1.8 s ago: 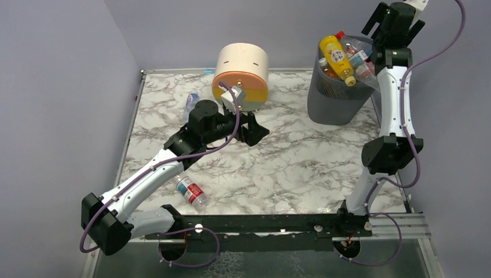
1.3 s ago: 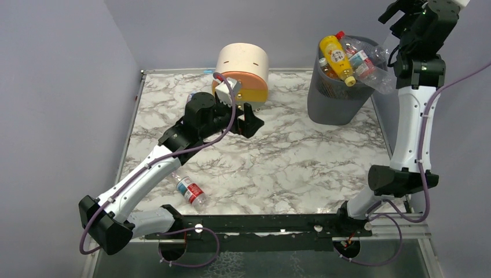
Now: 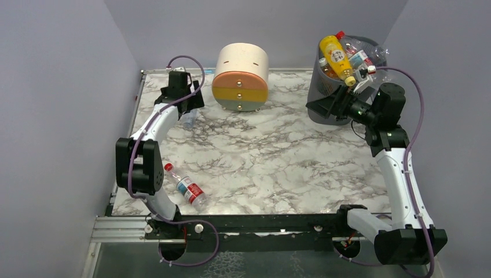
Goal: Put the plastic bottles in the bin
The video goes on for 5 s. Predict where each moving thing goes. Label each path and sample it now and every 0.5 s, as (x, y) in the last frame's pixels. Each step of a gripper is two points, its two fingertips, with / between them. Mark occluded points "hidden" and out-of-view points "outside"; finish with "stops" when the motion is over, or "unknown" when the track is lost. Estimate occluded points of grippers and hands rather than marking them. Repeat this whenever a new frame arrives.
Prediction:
clear bottle with blue label: (190, 108) (190, 108) (191, 106) (214, 106) (259, 113) (276, 116) (281, 117) (301, 94) (333, 56) (350, 40) (357, 36)
left gripper: (184, 111)/(203, 106) (186, 118)/(202, 115) (188, 114)/(201, 116) (209, 105)/(223, 119) (245, 105)/(262, 128) (260, 106)/(279, 130) (265, 105)/(285, 129) (253, 95)/(275, 119) (230, 78)/(254, 102) (225, 81)/(249, 106) (224, 82)/(248, 108)
right gripper: (306, 105)/(325, 117) (304, 106)/(324, 117) (302, 106)/(322, 117) (301, 100)/(321, 110) (297, 92)/(318, 100) (285, 95)/(305, 102) (280, 98)/(299, 105) (301, 76)/(319, 85) (337, 38)/(352, 52) (363, 21)/(371, 40) (368, 23)/(377, 39)

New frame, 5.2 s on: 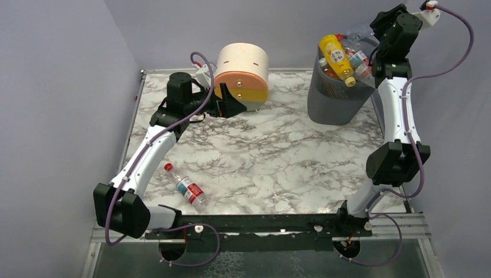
clear bottle with blue label: (360, 35) (360, 37) (357, 41) stops
red-capped bottle with red label: (187, 187) (187, 187) (187, 187) (187, 187) (187, 187) (187, 187) (187, 187) (187, 187) (187, 187) (185, 191) (203, 171)
clear bottle with red-and-white label: (361, 63) (362, 67) (361, 67) (361, 66) (362, 66) (366, 69) (370, 70) stops
left gripper: (223, 83)/(247, 108) (224, 83)/(248, 109) (225, 83)/(248, 109) (225, 83)/(249, 108) (224, 83)/(247, 109) (220, 85)/(242, 112) (204, 95)/(223, 122) (201, 131)/(189, 160) (200, 151)/(180, 182) (200, 165)/(179, 194) (218, 158)/(199, 179)
right gripper: (371, 24)/(379, 38) (366, 28)/(375, 41) (357, 31)/(368, 44) (351, 34)/(365, 46) (352, 34)/(370, 45) (364, 24)/(379, 34) (336, 50)/(350, 64) (313, 72)/(329, 84) (306, 80)/(324, 92) (302, 84)/(320, 95) (298, 88)/(316, 98)

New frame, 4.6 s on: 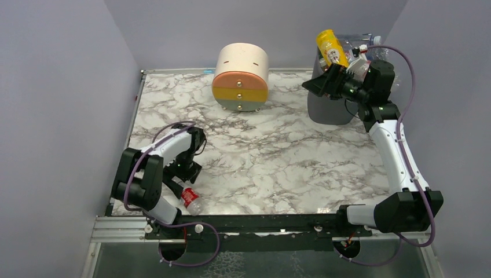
red-capped bottle with red label: (185, 192) (207, 165) (223, 147) (237, 136) (240, 132) (241, 131) (245, 125) (250, 110) (253, 101) (254, 96) (252, 106)
left gripper: (200, 168)/(179, 196) (223, 155)/(204, 175) (236, 137)/(219, 156) (247, 124)/(232, 147) (249, 121)/(234, 145) (251, 121)/(237, 146) (250, 109)/(243, 140) (234, 78)/(246, 117) (213, 68)/(238, 93) (211, 73)/(233, 97) (202, 68)/(230, 90)
right gripper: (302, 84)/(319, 96) (297, 88)/(315, 99) (280, 114)/(298, 122) (254, 147)/(272, 154) (250, 142)/(264, 151) (247, 135)/(257, 146) (251, 128)/(259, 141) (255, 115)/(266, 131) (260, 108)/(270, 125) (262, 103)/(272, 120) (262, 109)/(272, 126)

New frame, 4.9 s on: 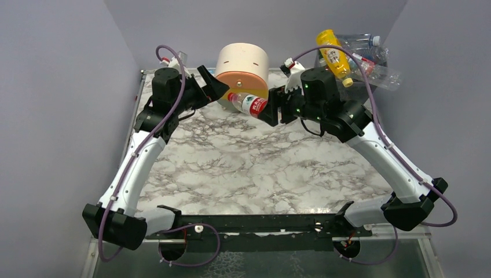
red-capped bottle with red label: (252, 104) (250, 112) (253, 110) (277, 85) (341, 37) (393, 12) hidden hidden (360, 39) (363, 43) (365, 45)
left gripper: (201, 66)/(229, 88) (208, 79)/(232, 101) (213, 86)/(236, 109) (208, 84)/(233, 107) (198, 79)/(224, 101) (199, 80)/(226, 104) (199, 82)/(226, 105) (199, 83)/(226, 106) (200, 83)/(226, 107) (201, 83)/(227, 106) (207, 84)/(232, 108)
right gripper: (262, 108)/(272, 126) (261, 111)/(271, 128) (259, 102)/(270, 118) (278, 75)/(285, 94) (329, 41)/(337, 49) (361, 29)/(381, 12) outside outside (364, 29)/(371, 45) (372, 32)/(378, 50) (371, 35)/(379, 52)

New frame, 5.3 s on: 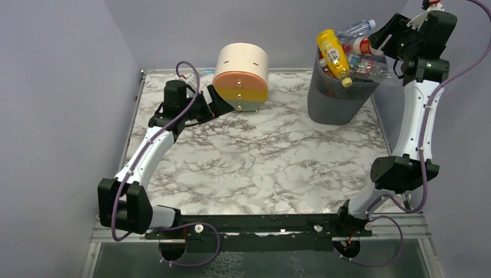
left gripper: (210, 84)/(235, 109) (212, 85)/(236, 110) (212, 85)/(236, 110) (212, 85)/(236, 110) (212, 85)/(236, 110) (212, 85)/(236, 110) (204, 86)/(226, 107) (199, 98)/(216, 115) (186, 123)/(205, 132) (163, 136)/(198, 134) (157, 131)/(191, 129)
right gripper: (370, 36)/(379, 53) (365, 39)/(382, 55) (370, 37)/(388, 54) (376, 35)/(394, 52) (381, 34)/(397, 51) (385, 32)/(401, 51) (357, 58)/(373, 76) (329, 92)/(345, 108) (312, 127)/(327, 140) (314, 134)/(326, 149) (314, 137)/(326, 147)

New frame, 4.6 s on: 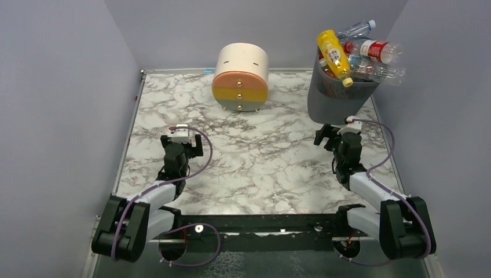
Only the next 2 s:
left gripper: (163, 136)/(198, 134) (156, 130)/(190, 128) (160, 127)/(193, 128) stops
right gripper: (315, 133)/(327, 149) (314, 138)/(326, 147) (314, 142)/(326, 148) (309, 144)/(322, 148) (309, 144)/(322, 148)

